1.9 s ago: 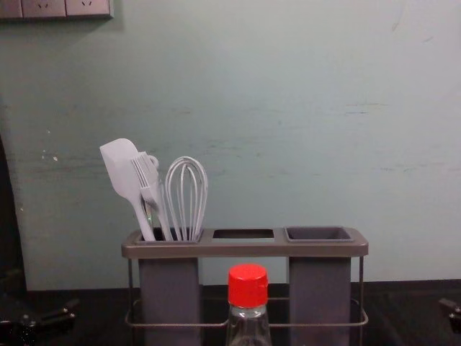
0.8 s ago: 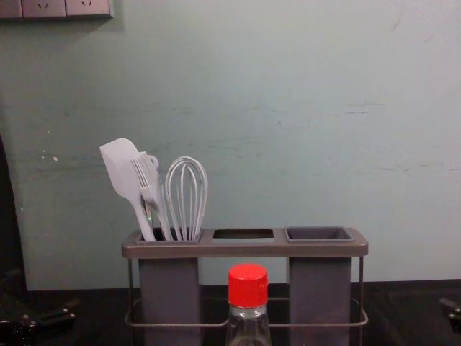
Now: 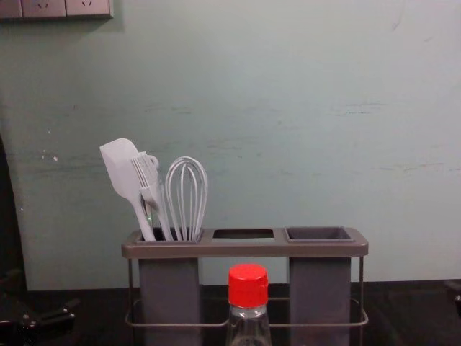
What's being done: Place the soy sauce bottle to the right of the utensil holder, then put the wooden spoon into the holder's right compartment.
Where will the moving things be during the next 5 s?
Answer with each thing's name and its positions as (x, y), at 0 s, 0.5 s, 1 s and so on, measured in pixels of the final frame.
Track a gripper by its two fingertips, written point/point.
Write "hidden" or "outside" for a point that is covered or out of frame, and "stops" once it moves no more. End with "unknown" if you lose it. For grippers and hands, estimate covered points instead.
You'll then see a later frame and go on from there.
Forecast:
soy sauce bottle with red cap: (249, 317) (249, 317) (249, 317) (249, 317) (249, 317) (249, 317) (249, 317) (249, 317) (248, 317) (247, 317) (256, 306)
robot's right gripper: (452, 290)/outside outside (453, 275)/outside (354, 323)/(380, 275) (289, 335)/(320, 285) (247, 319)/(282, 275) (216, 318)/(254, 275) (208, 314)/(247, 272) (211, 309)/(243, 274) (222, 298)/(237, 282) (227, 278)/(242, 262)

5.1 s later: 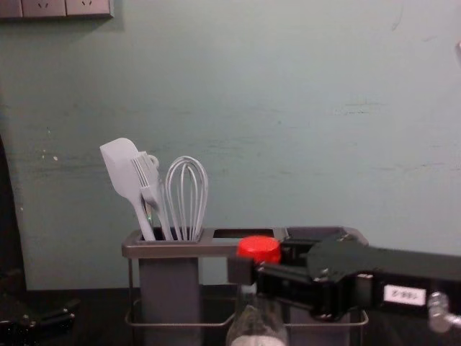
soy sauce bottle with red cap: (258, 304) (352, 283) (455, 283) (458, 285) (447, 275) (434, 279) (424, 282) (418, 283) (418, 285) (418, 289) (418, 290)
robot's right gripper: (233, 268)/(248, 253) (329, 228)/(343, 213) (454, 208)/outside outside (433, 210)/(447, 200) (416, 217)/(431, 207) (405, 221)/(420, 211) (399, 225)/(414, 215) (400, 229)/(415, 219) (402, 235)/(416, 225) (399, 239)/(414, 230)

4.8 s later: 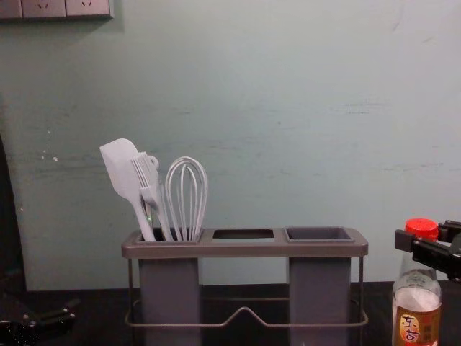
robot's right gripper: (400, 239)/(414, 229) (399, 239)/(414, 230) (400, 239)/(415, 229) (392, 243)/(420, 225) (390, 243)/(428, 217) (400, 197)/(442, 173) (408, 158)/(447, 134) (377, 162)/(414, 136) (290, 246)/(329, 206) outside/(318, 310) outside

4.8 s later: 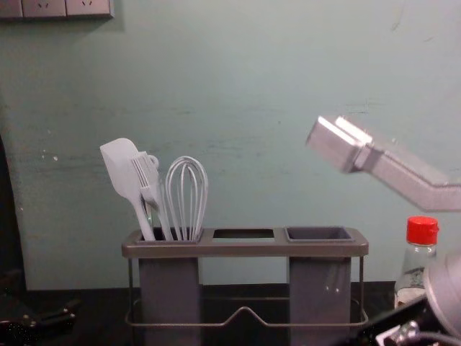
robot's right gripper: outside outside outside outside outside outside outside outside outside outside/(285, 340) (238, 243)/(282, 222)

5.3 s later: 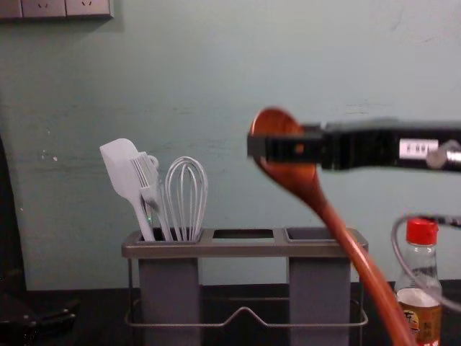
wooden spoon: (328, 218) (304, 169) (279, 119) (283, 134) (287, 149) (292, 160) (303, 178) (311, 207) (310, 222) (304, 227) (299, 231)
robot's right gripper: (254, 144)/(300, 132) (252, 67)/(301, 59) (230, 61)/(279, 53) (232, 75)/(277, 66) (234, 99)/(278, 90) (245, 98)/(290, 89) (265, 113)/(311, 105) (279, 151)/(324, 142) (281, 181)/(325, 171) (280, 191)/(324, 181) (280, 191)/(324, 181)

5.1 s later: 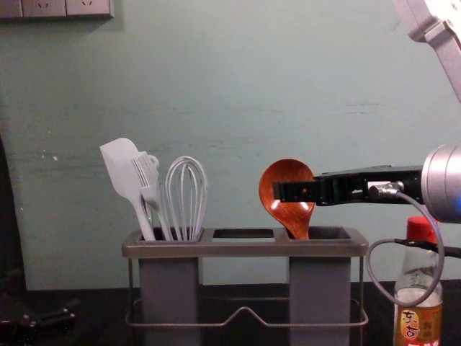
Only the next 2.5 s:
robot's right gripper: (279, 191)/(324, 181) (275, 191)/(328, 179) (284, 181)/(340, 169) (348, 191)/(416, 176) (407, 256)/outside (392, 304)/outside

